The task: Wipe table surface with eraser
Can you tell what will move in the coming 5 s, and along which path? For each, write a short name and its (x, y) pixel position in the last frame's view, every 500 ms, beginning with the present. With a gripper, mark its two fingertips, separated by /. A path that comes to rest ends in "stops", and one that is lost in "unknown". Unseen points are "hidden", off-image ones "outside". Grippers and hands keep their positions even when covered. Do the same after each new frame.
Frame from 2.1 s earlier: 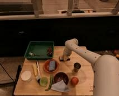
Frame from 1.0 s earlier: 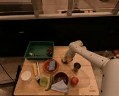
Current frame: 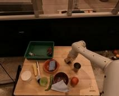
wooden eraser with black felt: (70, 59) (67, 59) (67, 62) (68, 60) (65, 59) (67, 61) (69, 60) (66, 60) (68, 62) (69, 60) (69, 59)
robot's right gripper: (70, 60)/(70, 59) (67, 59)/(66, 59) (67, 63)/(67, 62) (69, 60)/(68, 59) (65, 59)/(64, 59) (66, 61)/(66, 61) (69, 59)/(69, 59) (65, 59)/(65, 58) (67, 62)/(66, 62) (70, 61)/(69, 60) (65, 59)/(64, 58)

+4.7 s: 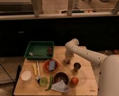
robot's right gripper: (68, 59)/(67, 58) (65, 60)/(64, 59) (68, 61)/(67, 61) (68, 57)/(67, 57) (66, 58)/(65, 58) (67, 61)/(67, 60) (69, 61)/(68, 60) stops

